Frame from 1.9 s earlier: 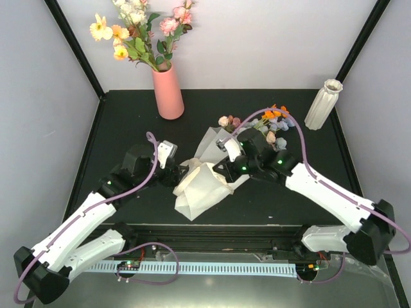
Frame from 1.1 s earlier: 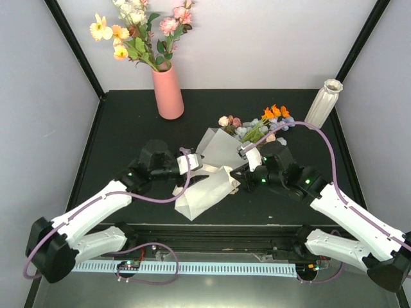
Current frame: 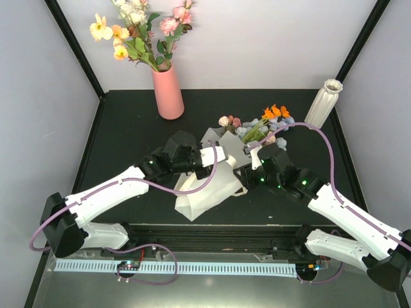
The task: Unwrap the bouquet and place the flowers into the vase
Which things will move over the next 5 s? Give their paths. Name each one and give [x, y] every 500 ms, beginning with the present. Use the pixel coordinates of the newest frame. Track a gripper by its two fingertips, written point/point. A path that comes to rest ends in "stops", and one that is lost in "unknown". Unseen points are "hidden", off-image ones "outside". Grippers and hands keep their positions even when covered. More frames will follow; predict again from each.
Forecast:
white wrapping paper: [215, 174] [218, 174] [219, 174] [221, 175] [227, 180] [231, 187] [231, 188] [231, 188] [231, 190] [231, 191] [223, 186]
cream ribbon: [212, 177] [222, 185] [230, 194] [237, 198] [239, 194] stops
robot's left gripper: [224, 159]/[224, 159] [255, 176]/[255, 176] [282, 181]/[283, 185] [267, 160]/[278, 185] [190, 134]/[212, 151] [191, 158]/[208, 169] [214, 174]/[225, 191] [222, 181]/[225, 186] [215, 168]/[215, 168] [204, 165]/[204, 166] [171, 158]/[171, 158]
robot's right gripper: [234, 171]/[242, 168] [271, 156]/[299, 158] [289, 155]/[316, 161] [289, 154]/[315, 161] [271, 157]/[296, 161] [240, 173]/[261, 174] [250, 182]/[272, 187] [262, 175]/[285, 183] [255, 162]/[276, 169] [232, 157]/[251, 163] [220, 164]/[238, 168]

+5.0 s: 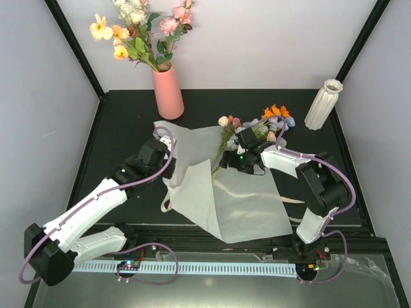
white wrapping paper: [223, 185] [215, 185] [212, 186] [210, 188] stops
robot's left gripper: [169, 158]/[169, 158] [141, 154]/[142, 154] [127, 152]/[148, 152] [120, 154]/[144, 156] [118, 156]/[143, 158] [123, 155]/[147, 159] [145, 152]/[163, 158] [183, 155]/[196, 165] [207, 161]/[215, 170] [214, 168]/[219, 174] [215, 171]/[217, 174]
robot's right gripper: [220, 164]/[238, 168] [216, 172]/[234, 176] [204, 185]/[221, 184] [181, 208]/[197, 200] [174, 230]/[188, 220] [174, 226]/[189, 217] [192, 187]/[212, 178] [238, 166]/[260, 166] [242, 169]/[264, 168] [250, 165]/[268, 167] [249, 165]/[265, 168]

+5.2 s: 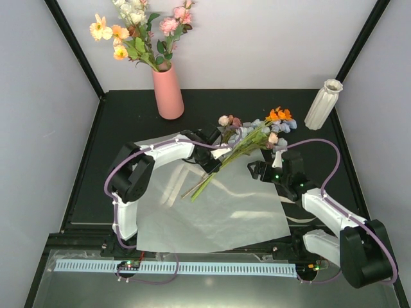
cream and pink two-rose stem: [236, 160] [234, 150] [238, 144] [241, 138] [245, 142] [246, 143] [251, 125] [282, 83] [348, 28] [379, 24] [385, 25]
robot's left gripper: [217, 170]/[217, 171] [213, 167]/[213, 168] [210, 172]/[210, 173] [213, 168]/[214, 169] [220, 177]/[220, 178] [219, 177]/[219, 178] [207, 169]/[215, 185] [163, 161]/[184, 178] [157, 162]/[179, 177] stops
robot's right gripper: [248, 165]/[264, 168] [248, 165]/[264, 167] [250, 165]/[265, 164] [252, 163]/[261, 154] [239, 155]/[245, 145] [227, 151]/[228, 149] [230, 142]/[230, 141] [259, 93]/[259, 93] [339, 39]/[339, 39] [387, 29]/[388, 29] [384, 30]/[385, 30]

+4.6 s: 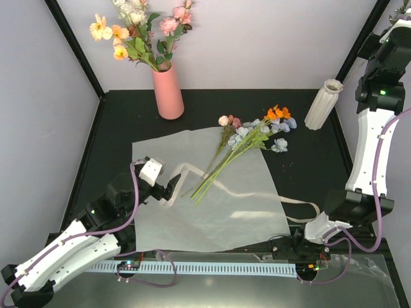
cream and pink two-rose stem: [388, 22] [383, 27] [372, 42] [351, 61] [344, 62] stops
white, mauve and peach three-rose stem: [218, 150] [218, 150] [218, 150] [218, 150] [218, 150] [218, 150] [218, 150] [218, 150] [217, 149] [217, 146] [219, 140]
robot's left gripper: [158, 159]/[180, 175] [158, 159]/[181, 175] [159, 160]/[181, 176] [160, 161]/[183, 177] [164, 164]/[186, 180] [174, 165]/[194, 180] [198, 167]/[210, 178] [206, 160]/[214, 165] [206, 164]/[212, 168] [208, 166]/[209, 166] [202, 152]/[203, 153]
robot's right gripper: [391, 30]/[391, 30] [382, 32]/[382, 32] [360, 48]/[367, 50] [341, 62]/[362, 73] [332, 81]/[357, 95] [276, 123]/[298, 128] [251, 157]/[270, 159] [249, 165]/[267, 166] [245, 166]/[263, 167] [243, 166]/[261, 167] [244, 161]/[262, 161]

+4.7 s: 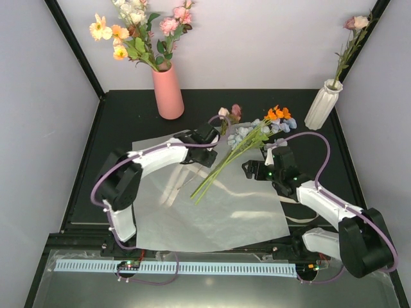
white, mauve and peach three-rose stem: [215, 141] [222, 138] [228, 136] [235, 135] [245, 140] [248, 140] [262, 125] [318, 74] [371, 34] [391, 27] [384, 29]
robot's left gripper: [207, 158]/[208, 158] [197, 160]/[198, 160] [202, 159]/[203, 160] [215, 167]/[215, 167] [220, 174]/[220, 175] [221, 176]/[221, 177] [198, 160]/[211, 182] [156, 160]/[177, 179] [150, 167]/[171, 184] stops
robot's right gripper: [242, 165]/[260, 166] [248, 158]/[266, 157] [246, 161]/[262, 155] [240, 164]/[248, 153] [235, 157]/[238, 148] [232, 152]/[232, 152] [243, 136]/[243, 136] [284, 92]/[285, 92] [358, 47]/[359, 47] [373, 45]/[374, 45] [375, 28]/[376, 28]

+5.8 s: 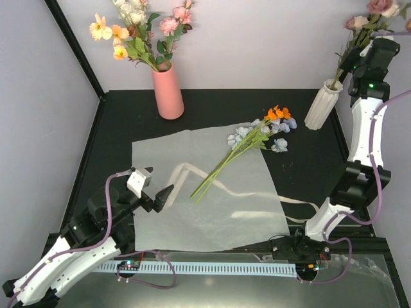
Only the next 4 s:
white, mauve and peach three-rose stem: [369, 42] [357, 71] [354, 78] stops
robot's left gripper: [153, 168]/[174, 186] [154, 169]/[175, 186] [160, 169]/[180, 186] [176, 169]/[195, 184] [188, 166]/[205, 182] [202, 171]/[211, 180] [207, 182]/[213, 187] [209, 186]/[210, 187] [209, 193]/[210, 194]
robot's right gripper: [353, 50]/[361, 53] [342, 55]/[366, 68] [341, 72]/[367, 86] [279, 106]/[302, 110] [258, 140]/[279, 142] [259, 152]/[280, 152] [259, 154]/[280, 155] stops

